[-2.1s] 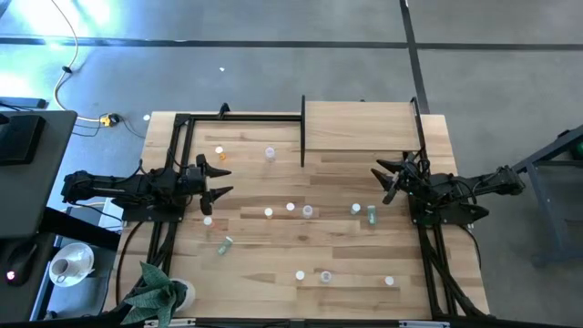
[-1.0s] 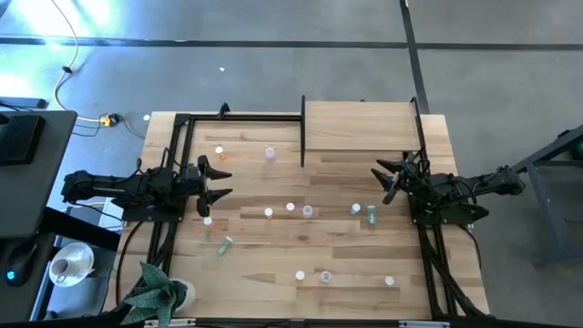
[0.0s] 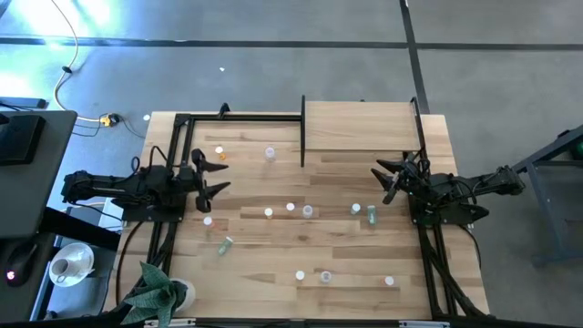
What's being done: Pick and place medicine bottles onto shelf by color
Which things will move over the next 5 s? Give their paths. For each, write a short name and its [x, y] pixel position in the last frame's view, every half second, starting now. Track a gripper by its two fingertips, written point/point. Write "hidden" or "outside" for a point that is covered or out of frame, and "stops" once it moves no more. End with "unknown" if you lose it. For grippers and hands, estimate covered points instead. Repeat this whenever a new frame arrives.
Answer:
lavender bottle with white cap: [307, 212] [307, 212] [307, 212] [307, 212] [307, 212] [307, 212] [307, 212] [307, 212] [307, 196] [314, 128] [324, 95]
robot's right gripper: [372, 169]/[376, 161] [371, 171]/[374, 163] [378, 166]/[380, 154] [345, 187]/[347, 174] [323, 211]/[323, 198] [307, 216]/[308, 203] [304, 217]/[305, 205] [304, 216]/[305, 208] [303, 211]/[303, 204] [313, 130]/[318, 121] [328, 92]/[334, 87]

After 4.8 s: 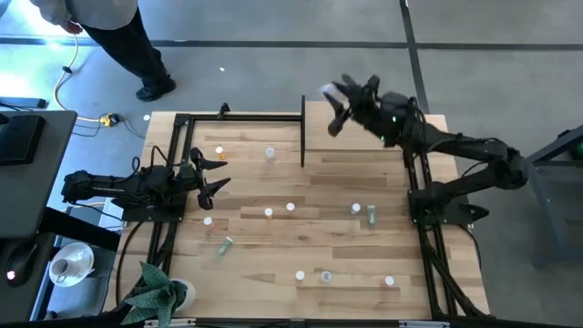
lavender bottle with white cap: [325, 90] [323, 103] [316, 108] stops
robot's left gripper: [228, 164]/[231, 178] [228, 163]/[231, 178] [228, 163]/[231, 178] [228, 164]/[231, 178] [228, 164]/[231, 178] [228, 164]/[231, 179] [228, 164]/[231, 179] [232, 168]/[234, 182] [240, 170]/[242, 184] [252, 200]/[252, 214] [257, 208]/[258, 222]
robot's right gripper: [325, 92]/[331, 85] [319, 105]/[324, 100] [312, 110]/[317, 106] [313, 111]/[317, 106] [311, 111]/[318, 104] [323, 105]/[330, 98] [339, 168]/[341, 157] [335, 196]/[336, 184] [327, 201]/[328, 189] stops

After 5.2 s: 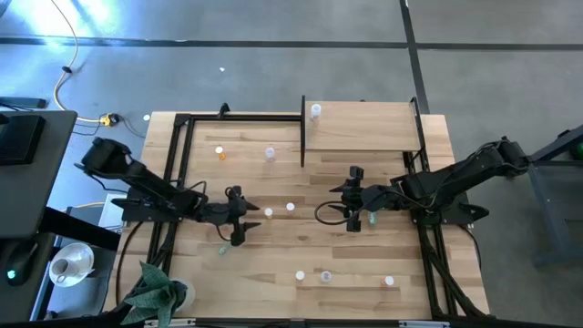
orange bottle with white cap: [269, 213] [269, 213] [269, 213] [269, 214] [267, 211] [269, 207] [276, 206] [286, 206] [295, 207] stops
robot's left gripper: [260, 211]/[261, 224] [269, 211]/[271, 224] [270, 212]/[272, 224] [271, 214]/[272, 219] [271, 212]/[271, 217] [270, 205]/[271, 210] [277, 198]/[278, 203] [290, 204]/[291, 209] [299, 205]/[299, 211] stops
robot's right gripper: [329, 205]/[330, 192] [329, 205]/[329, 193] [328, 205]/[329, 193] [328, 205]/[329, 193] [325, 205]/[326, 193] [314, 212]/[315, 199] [298, 208]/[299, 195] [295, 211]/[295, 198] [296, 213]/[296, 201] stops

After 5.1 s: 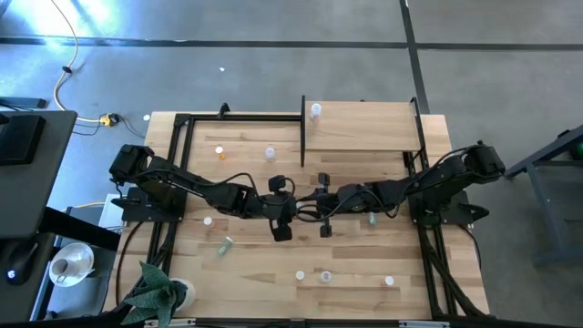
orange bottle with white cap: [299, 206] [299, 206] [299, 203] [317, 167] [353, 97] [349, 102] [344, 108] [344, 111] stops
robot's left gripper: [302, 204]/[302, 210] [301, 202]/[302, 208] [299, 198]/[300, 212] [292, 197]/[293, 211] [291, 195]/[292, 209] [291, 195]/[292, 209] [291, 195]/[292, 209] [291, 195]/[292, 209] [291, 195]/[292, 209] [289, 195]/[290, 209] [264, 202]/[265, 216]
robot's right gripper: [297, 211]/[297, 203] [297, 210]/[297, 204] [297, 206]/[298, 199] [314, 165]/[316, 158] [350, 96]/[355, 92] [341, 99]/[346, 96] [339, 109]/[343, 105] [340, 111]/[344, 108] [339, 112]/[345, 107] [350, 119]/[356, 114] [346, 172]/[349, 164]

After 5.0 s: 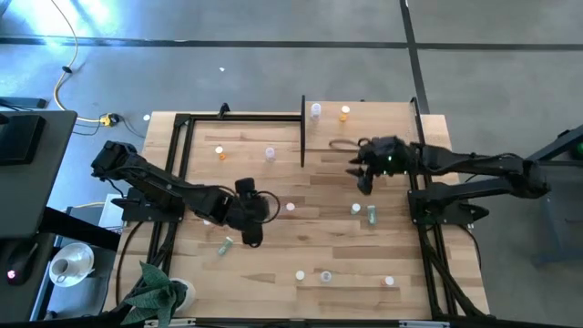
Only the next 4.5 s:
green bottle with white cap: [225, 246] hidden hidden hidden hidden hidden hidden hidden [275, 234] [308, 231]
robot's left gripper: [264, 202]/[265, 216] [236, 218]/[239, 232] [225, 239]/[230, 251] [224, 240]/[232, 250] [220, 244]/[228, 254] [218, 245]/[225, 255] [219, 248]/[223, 254] [225, 245]/[227, 250] [270, 234]/[271, 239] [303, 229]/[303, 234]
robot's right gripper: [346, 172]/[349, 164] [338, 182]/[340, 173] [338, 185]/[340, 176] [338, 185]/[341, 177] [338, 185]/[341, 177] [339, 185]/[341, 177] [339, 185]/[341, 177] [338, 185]/[341, 177] [338, 186]/[340, 177] [335, 206]/[334, 196]

